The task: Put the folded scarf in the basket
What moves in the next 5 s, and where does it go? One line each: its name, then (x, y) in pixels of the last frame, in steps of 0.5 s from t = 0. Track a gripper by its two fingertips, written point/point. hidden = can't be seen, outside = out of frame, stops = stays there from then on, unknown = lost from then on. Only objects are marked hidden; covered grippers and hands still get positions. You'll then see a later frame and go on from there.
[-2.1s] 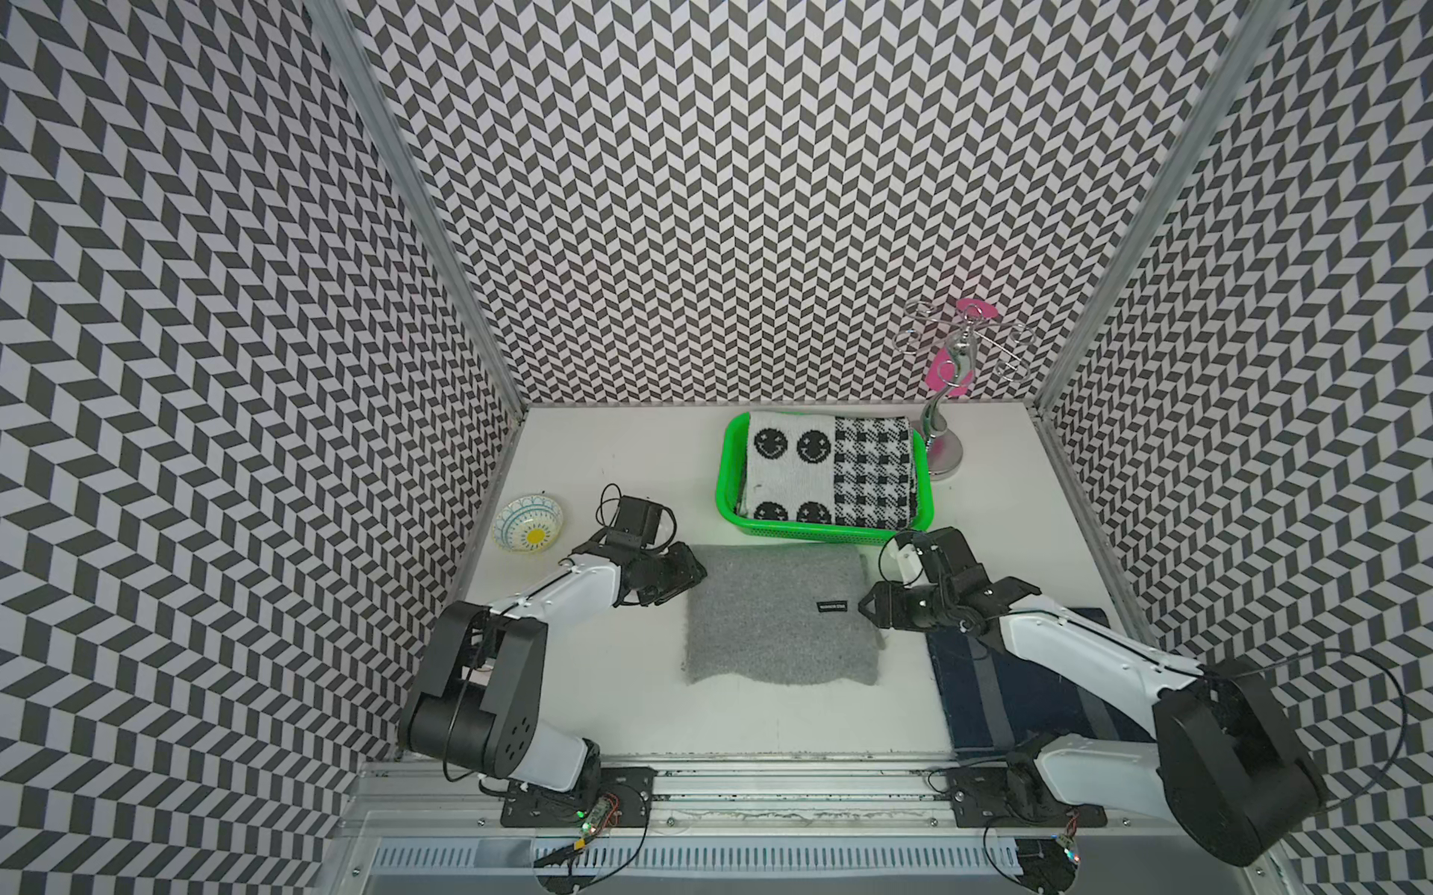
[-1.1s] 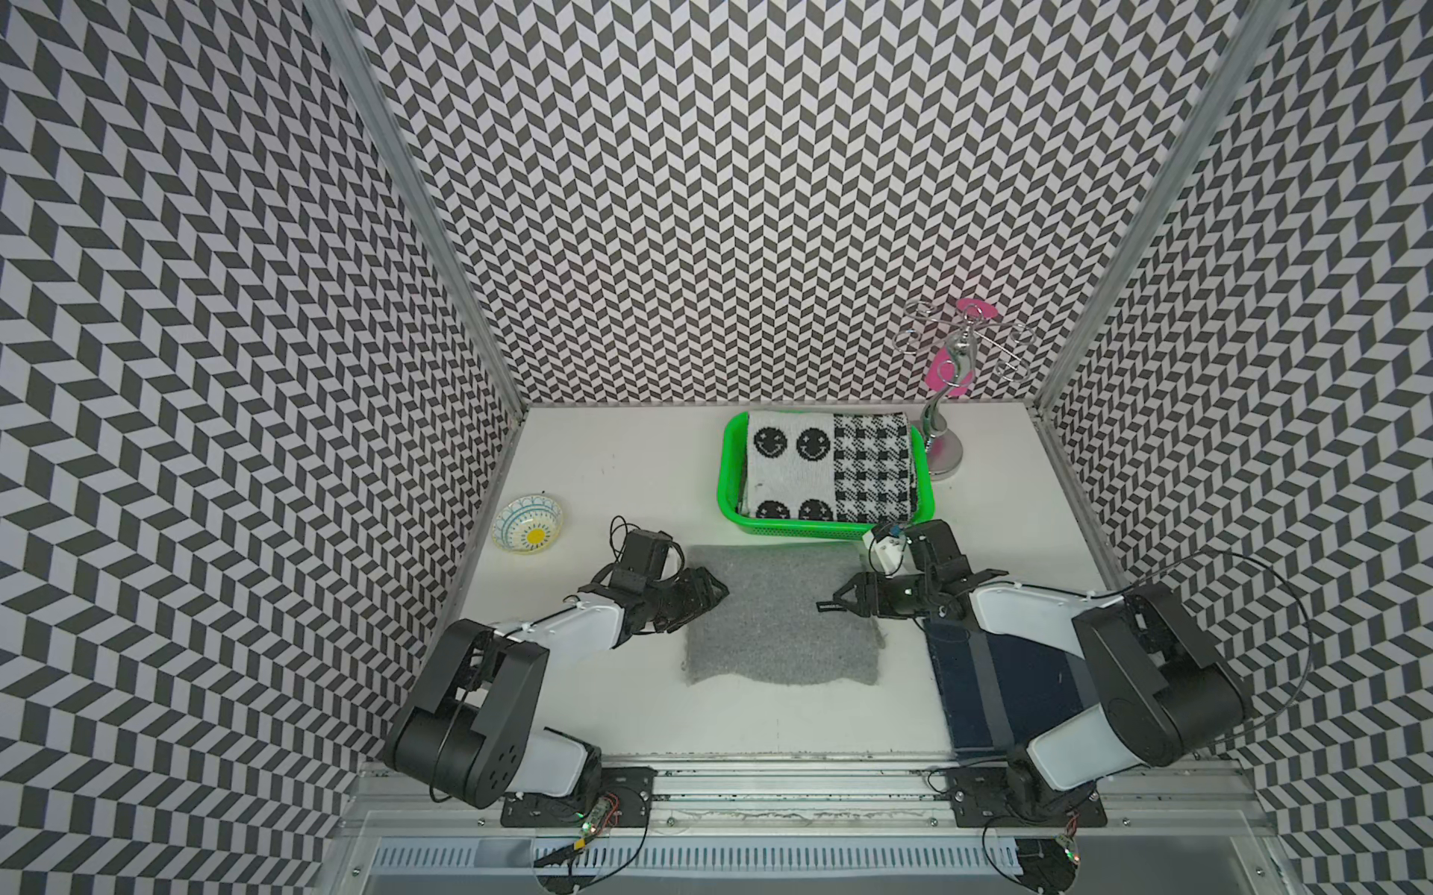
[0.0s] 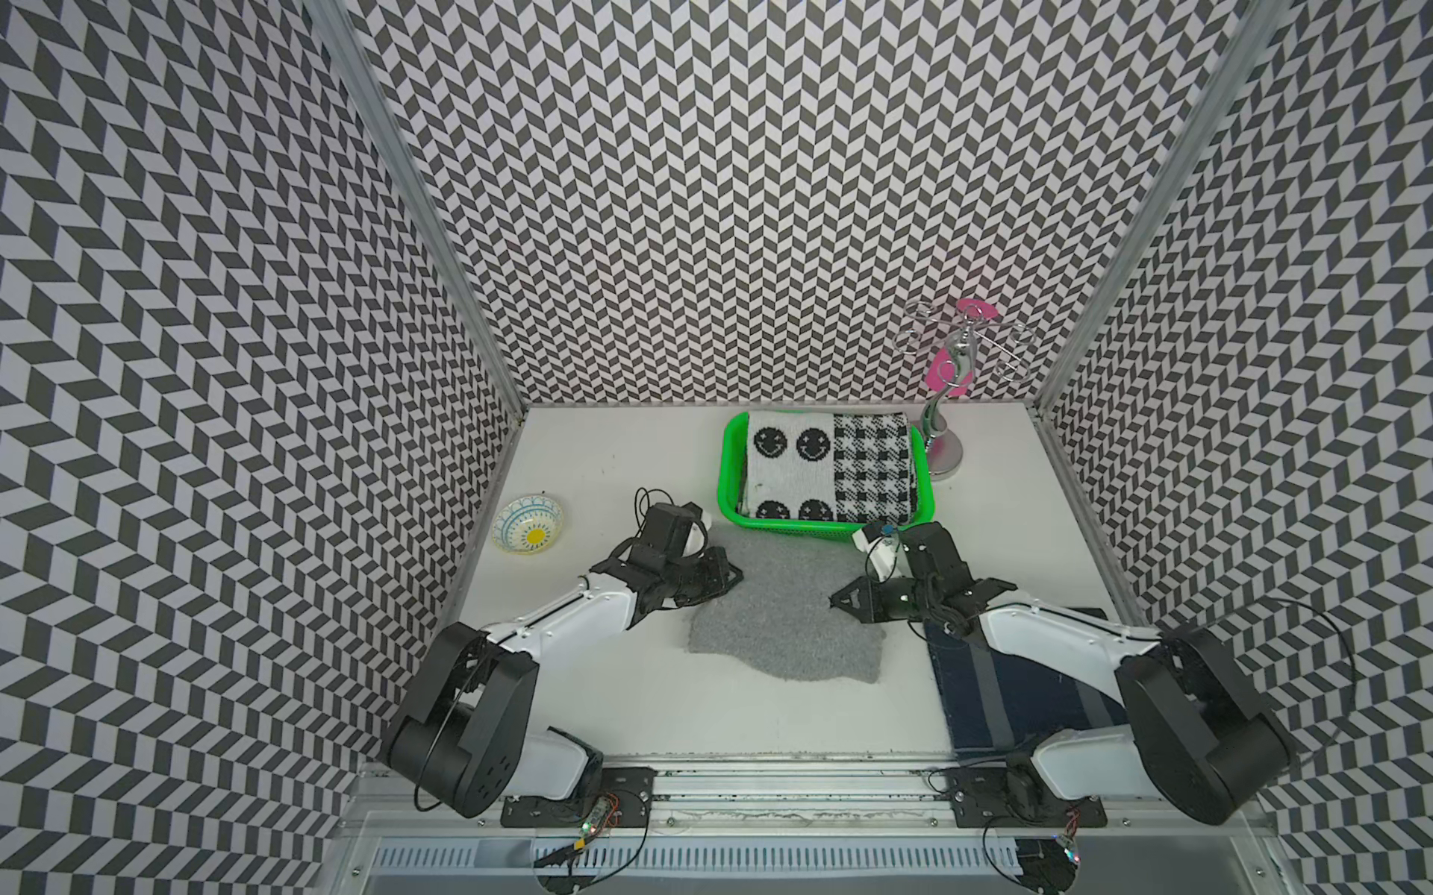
grey folded scarf: (790, 604) (799, 579) (808, 494) (829, 469) stops
robot's left gripper: (738, 578)/(741, 577) (755, 535)/(758, 534) (761, 462)/(764, 461) (781, 449)/(783, 448) (777, 449)/(780, 448) (772, 453)/(779, 451) (767, 451)/(778, 448) (758, 445)/(775, 440) (745, 444)/(766, 437) (729, 451)/(752, 443) (723, 483)/(746, 474)
robot's right gripper: (833, 601)/(836, 600) (838, 561)/(842, 561) (854, 484)/(858, 484) (885, 456)/(889, 456) (882, 468)/(886, 468) (881, 470)/(896, 470) (891, 465)/(912, 466) (898, 468)/(921, 469) (907, 475)/(933, 476) (923, 507)/(950, 512) (922, 619)/(949, 628)

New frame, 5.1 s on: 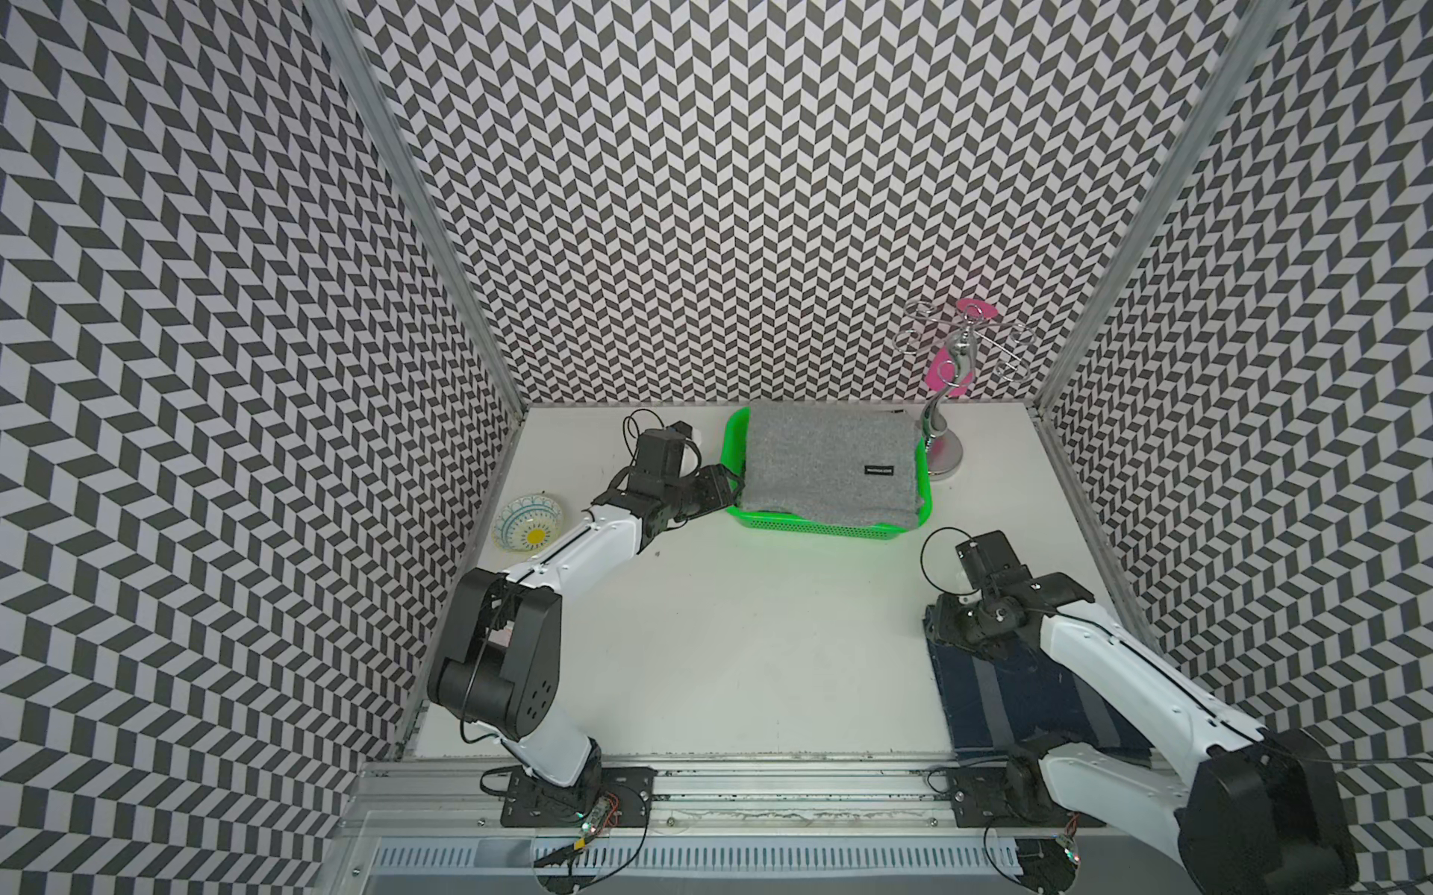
navy striped folded scarf: (1034, 680) (1034, 680) (1009, 672) (911, 636) (905, 633) (905, 633) (895, 632) (848, 622) (802, 604) stops
robot's left gripper: (720, 491)/(743, 482) (719, 506)/(741, 497) (712, 527)/(734, 518) (711, 544)/(732, 534) (751, 587)/(774, 579) (800, 627)/(828, 621) (830, 632)/(844, 628) (761, 606)/(764, 605) (722, 601)/(743, 592) stops
robot's right gripper: (928, 632)/(953, 641) (933, 647)/(951, 653) (917, 639)/(921, 640) (815, 604)/(829, 608) (823, 578)/(840, 584) (872, 597)/(889, 602) (895, 594)/(912, 600) (893, 600)/(910, 604) (875, 603)/(897, 607) (869, 601)/(890, 606) (864, 619)/(870, 620)

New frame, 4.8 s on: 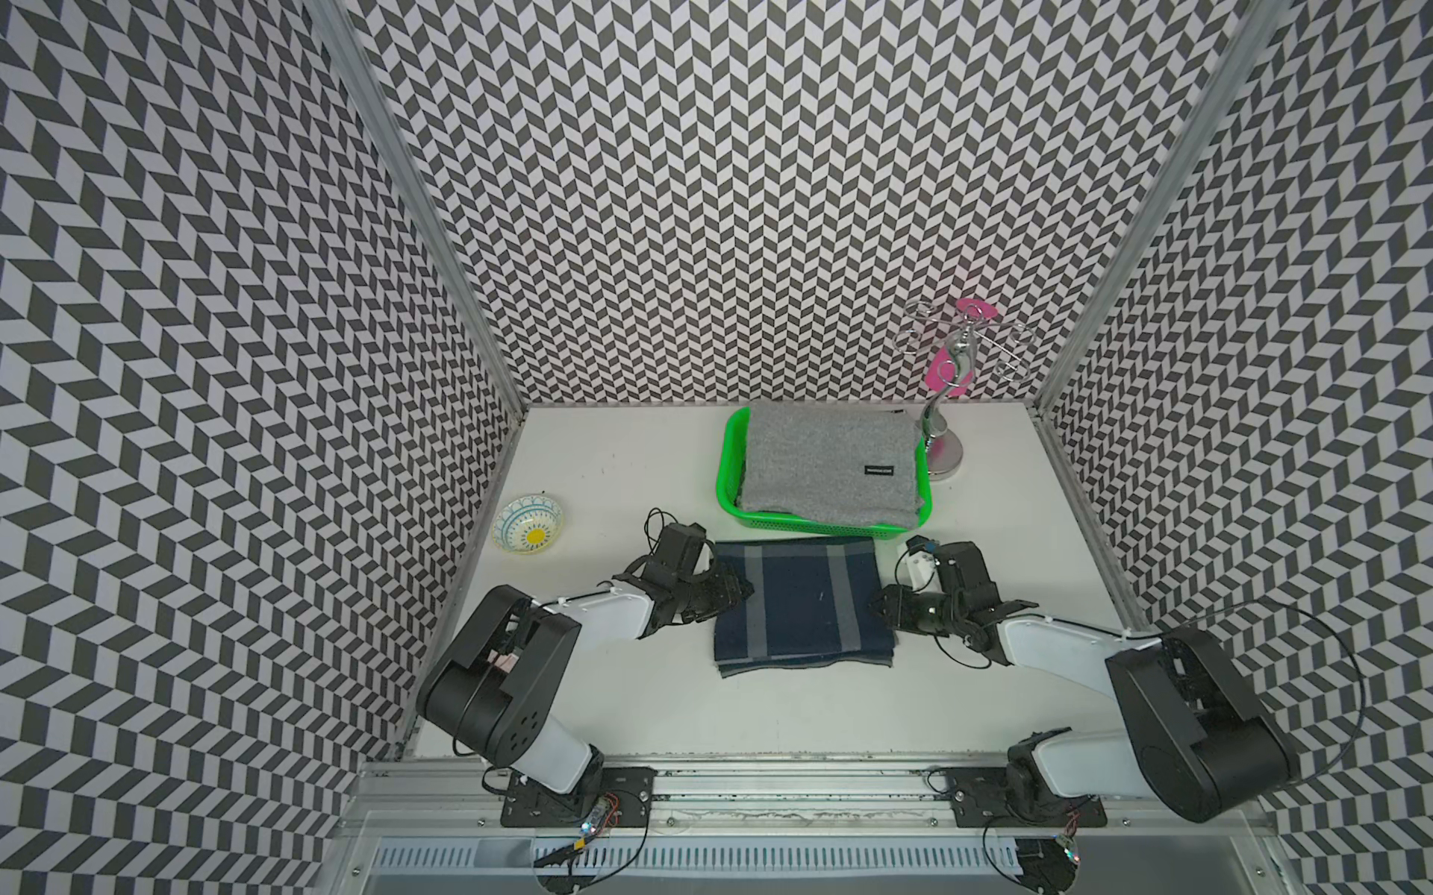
navy striped folded scarf: (802, 604) (806, 613) (806, 613) (807, 613) (811, 613) (818, 573) (825, 526) (835, 461) stops
robot's left gripper: (731, 601)/(753, 591) (732, 602)/(755, 593) (733, 596)/(756, 585) (755, 603)/(763, 600) (761, 596)/(766, 594) (771, 549)/(776, 547) (786, 491)/(791, 489) (783, 443)/(788, 442) (780, 441)/(785, 440) (778, 448)/(782, 447) (771, 452)/(782, 449)
robot's right gripper: (864, 606)/(880, 610) (868, 627)/(881, 631) (869, 602)/(886, 609) (854, 611)/(860, 613) (855, 598)/(859, 598) (862, 566)/(866, 566) (873, 516)/(878, 516) (885, 449)/(889, 450) (882, 461)/(886, 462) (883, 466)/(890, 467) (880, 467)/(898, 469)

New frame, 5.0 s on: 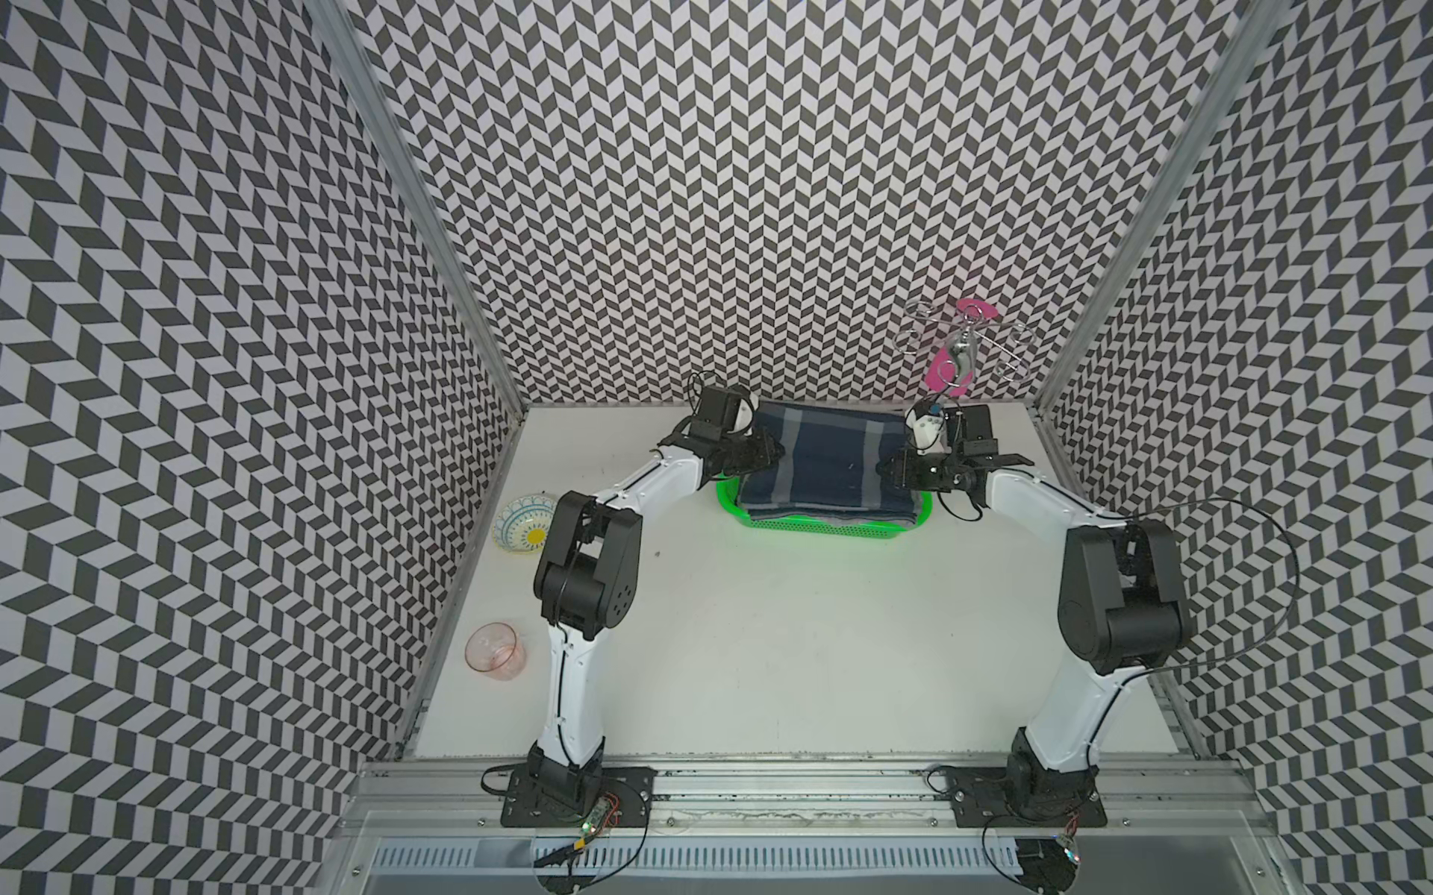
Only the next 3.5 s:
robot's left gripper: (771, 452)/(782, 449) (758, 457)/(775, 452) (741, 447)/(762, 441) (666, 433)/(714, 423) (594, 515)/(644, 514) (588, 503)/(642, 505) (580, 515)/(635, 514) (579, 514)/(635, 512)
robot's right gripper: (880, 467)/(898, 469) (889, 457)/(912, 459) (901, 459)/(927, 463) (936, 458)/(991, 465) (947, 521)/(1002, 528) (945, 502)/(1000, 505) stops

